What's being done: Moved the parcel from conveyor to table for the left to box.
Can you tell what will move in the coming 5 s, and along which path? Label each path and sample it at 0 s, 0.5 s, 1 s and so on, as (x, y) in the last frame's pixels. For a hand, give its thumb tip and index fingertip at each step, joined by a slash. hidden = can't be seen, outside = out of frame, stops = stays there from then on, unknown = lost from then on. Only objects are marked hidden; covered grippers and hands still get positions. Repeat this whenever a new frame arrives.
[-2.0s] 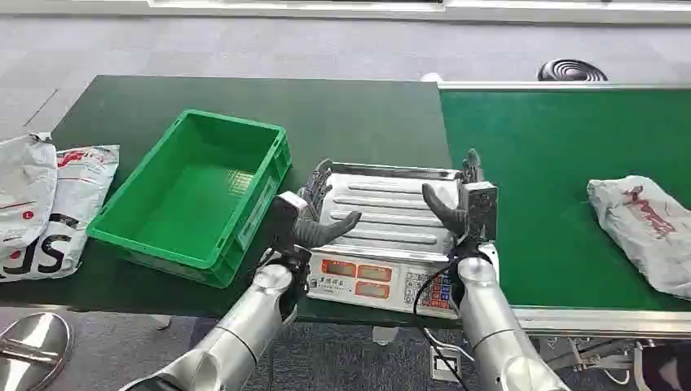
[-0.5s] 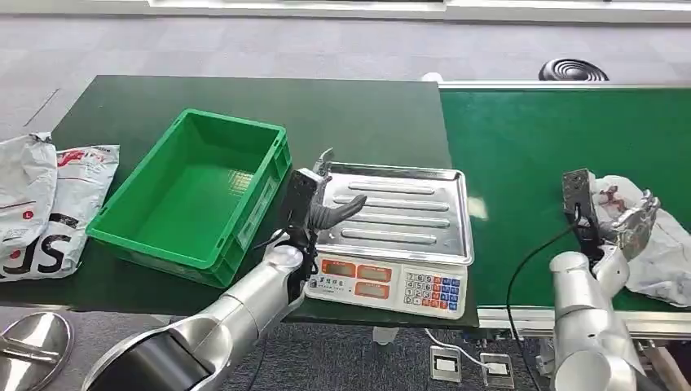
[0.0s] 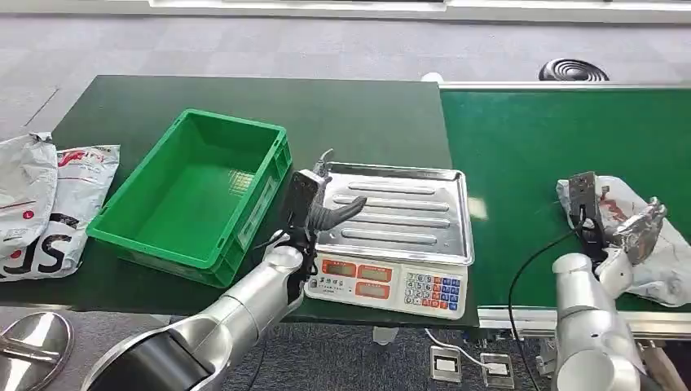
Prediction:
white plastic parcel with red print: (624, 235) (617, 235) (610, 235) (604, 235) (597, 235) (589, 235) (581, 235) (573, 235) (564, 235) (553, 235) (537, 234)
left robot hand: (365, 199)/(331, 151) (367, 213)/(336, 161) (363, 214)/(332, 162) (360, 214)/(329, 163) (358, 214)/(327, 164) (360, 213)/(328, 162) (359, 212)/(327, 161) (357, 212)/(325, 161) stops
right robot hand: (605, 232)/(654, 200) (617, 255)/(669, 238) (602, 262)/(653, 244) (588, 268)/(637, 250) (580, 270)/(627, 252) (581, 265)/(627, 249) (574, 261)/(620, 244) (562, 259)/(605, 245) (555, 258)/(596, 256) (549, 253)/(589, 262) (544, 245)/(585, 260)

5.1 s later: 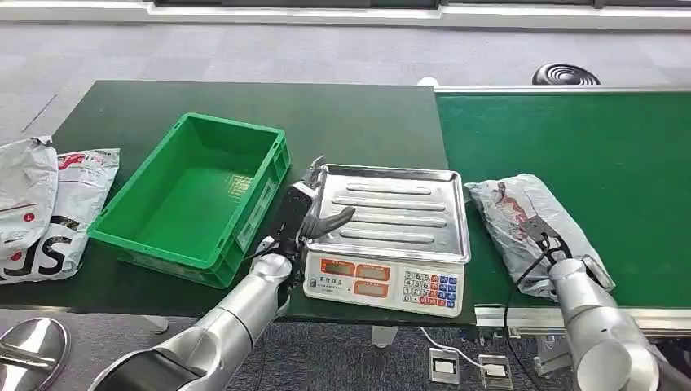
white plastic parcel with red print: (533, 233) (527, 234) (520, 235) (514, 234) (509, 233) (504, 233) (501, 230) (499, 225) (506, 191) (518, 136) (480, 125)
left robot hand: (354, 208)/(323, 157) (353, 204)/(321, 153) (352, 202)/(318, 150) (350, 198)/(314, 149) (352, 199)/(316, 149) (353, 199)/(319, 149) (354, 200)/(320, 149) (355, 202)/(321, 149) (352, 198)/(318, 145) (347, 190)/(313, 137) (341, 184)/(307, 131)
right robot hand: (543, 243)/(584, 259) (537, 241)/(580, 255) (537, 235)/(582, 226) (534, 251)/(587, 241) (523, 250)/(568, 245) (512, 249)/(548, 249) (507, 243)/(539, 243) (506, 233)/(536, 232) (514, 198)/(547, 193) (528, 147)/(565, 137) (494, 140)/(530, 125)

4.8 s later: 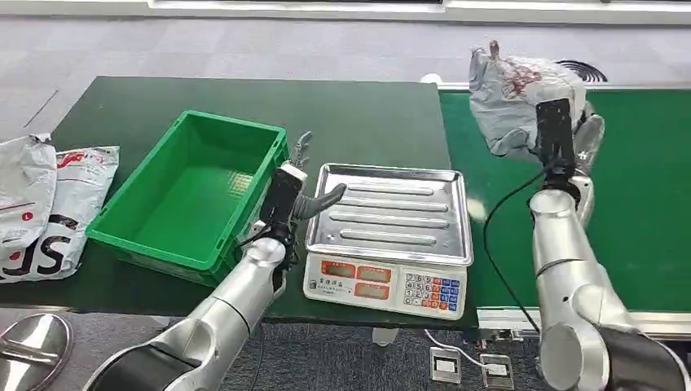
white plastic parcel with red print: (525, 103) (414, 159) (349, 196) (352, 204) (356, 212) (367, 217) (381, 220) (367, 209) (314, 174) (261, 139) (227, 136)
left robot hand: (344, 186)/(310, 133) (336, 182)/(302, 127) (334, 183)/(305, 130) (340, 188)/(327, 144) (346, 193)/(348, 158) (361, 204)/(369, 178) (377, 217)/(389, 199) (368, 210)/(380, 195) (323, 174)/(326, 152) (277, 139)/(272, 110) (246, 132)/(236, 102)
right robot hand: (537, 117)/(577, 104) (431, 175)/(460, 158) (378, 207)/(405, 183) (404, 199)/(444, 166) (430, 191)/(483, 149) (447, 190)/(496, 153) (462, 191)/(503, 161) (472, 194)/(508, 168) (476, 202)/(512, 173) (480, 210)/(517, 177) (483, 211)/(520, 178)

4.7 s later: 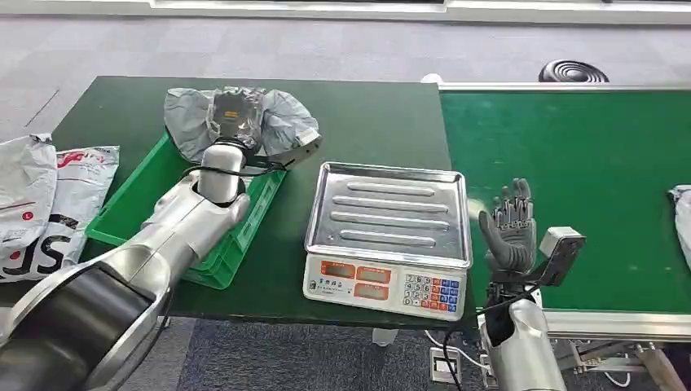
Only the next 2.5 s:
white plastic parcel with red print: (240, 125) (219, 143) (198, 162) (197, 171) (200, 178) (202, 184)
white plastic parcel with red print: (683, 218) (681, 225) (678, 231) (674, 235) (670, 238) (667, 241)
left robot hand: (259, 124)/(250, 93) (237, 138)/(227, 108) (215, 152)/(203, 122) (213, 149)/(198, 106) (217, 142)/(196, 83) (219, 136)/(195, 64)

